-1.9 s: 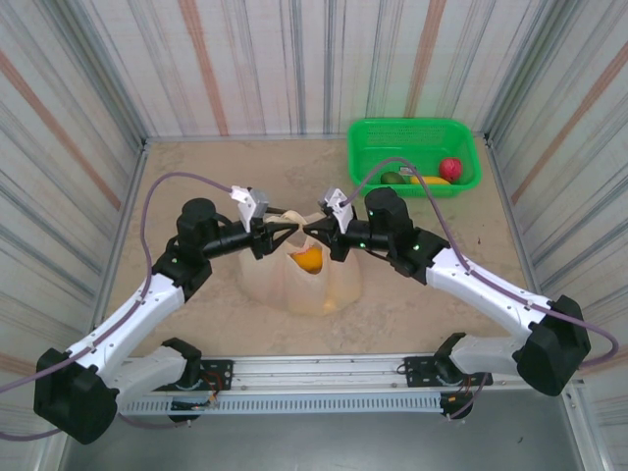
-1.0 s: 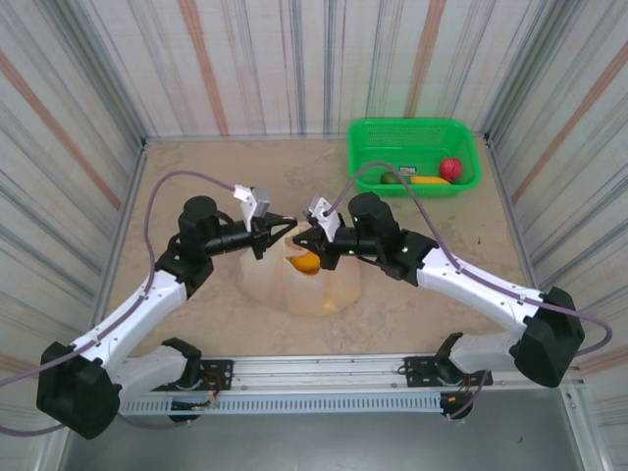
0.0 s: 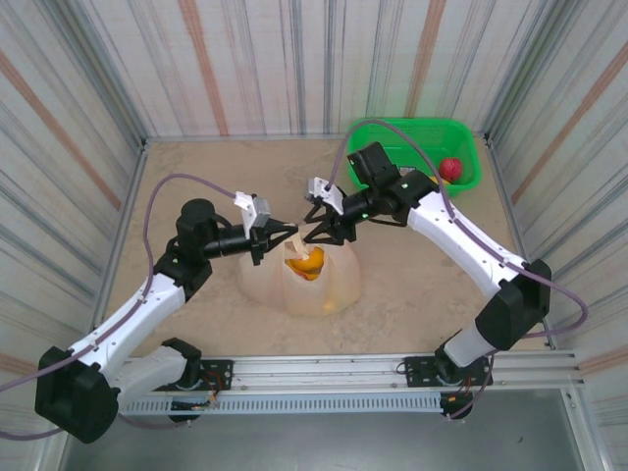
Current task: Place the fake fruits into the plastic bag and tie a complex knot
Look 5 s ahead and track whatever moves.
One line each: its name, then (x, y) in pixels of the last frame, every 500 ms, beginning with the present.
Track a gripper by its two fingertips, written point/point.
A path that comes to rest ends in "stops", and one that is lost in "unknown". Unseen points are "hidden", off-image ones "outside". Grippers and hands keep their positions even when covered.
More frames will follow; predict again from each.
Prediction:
robot's left gripper: (297, 229)/(297, 229) (297, 229)/(297, 229) (296, 229)/(296, 230) (279, 217)/(289, 237) (253, 203)/(269, 213) (274, 233)/(282, 234) (281, 227)/(289, 233) (289, 231)/(294, 237) (294, 230)/(294, 231) stops
robot's right gripper: (306, 241)/(306, 223) (296, 245)/(294, 228) (292, 239)/(292, 239) (298, 227)/(298, 227) (292, 225)/(292, 225) (289, 228)/(289, 228) (287, 227)/(287, 227) (285, 227)/(285, 227) (284, 224)/(284, 223) (285, 227)/(286, 216) (299, 240)/(299, 224)

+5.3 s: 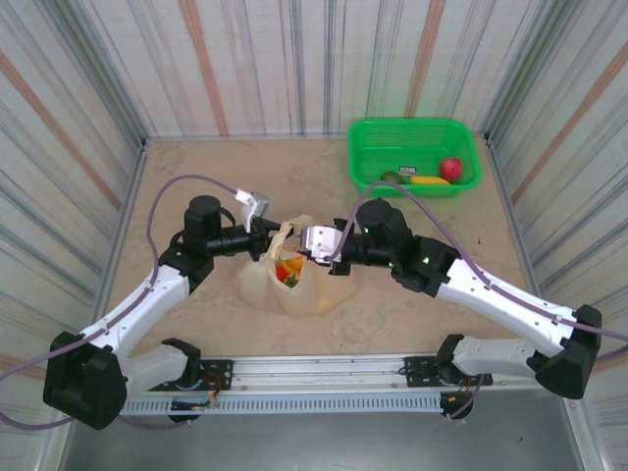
translucent peach plastic bag with fake fruits: (297, 269) (297, 269) (297, 269) (297, 269) (296, 270) (295, 271) (292, 269) (287, 258) (282, 246) (282, 239) (301, 252)
robot's left gripper: (292, 231)/(292, 231) (292, 231)/(292, 231) (292, 231)/(292, 231) (292, 231)/(292, 231) (291, 229)/(291, 229) (286, 224)/(286, 225) (262, 213)/(262, 213) (240, 219)/(241, 219) (236, 220)/(236, 220) (222, 172)/(222, 172) (227, 212)/(227, 212)
robot's right gripper: (300, 251)/(301, 238) (280, 264)/(282, 253) (272, 266)/(274, 255) (265, 259)/(269, 246) (266, 252)/(266, 252) (282, 267)/(282, 267) (308, 286)/(308, 286) (336, 286)/(336, 286) (349, 277)/(349, 277) (355, 227)/(355, 227) (374, 247)/(374, 247)

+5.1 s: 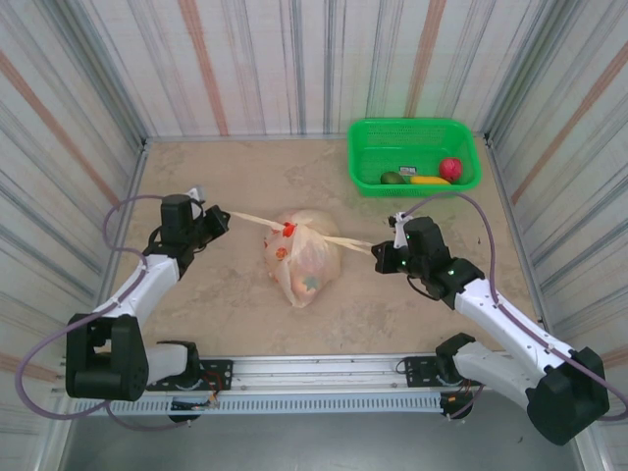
robot's left gripper: (226, 214)/(226, 214) (227, 210)/(227, 210) (225, 236)/(225, 236) (226, 237)/(226, 237) (222, 232)/(240, 226) (201, 222)/(233, 212) (169, 173)/(210, 171) (186, 225)/(218, 223) (197, 221)/(229, 223) stops
robot's right gripper: (374, 249)/(374, 249) (376, 250)/(376, 250) (389, 254)/(389, 254) (391, 254)/(391, 254) (384, 244)/(396, 248) (385, 228)/(416, 233) (400, 195)/(437, 195) (423, 226)/(455, 233) (418, 221)/(448, 225) (416, 215)/(447, 218) (416, 215)/(447, 218)

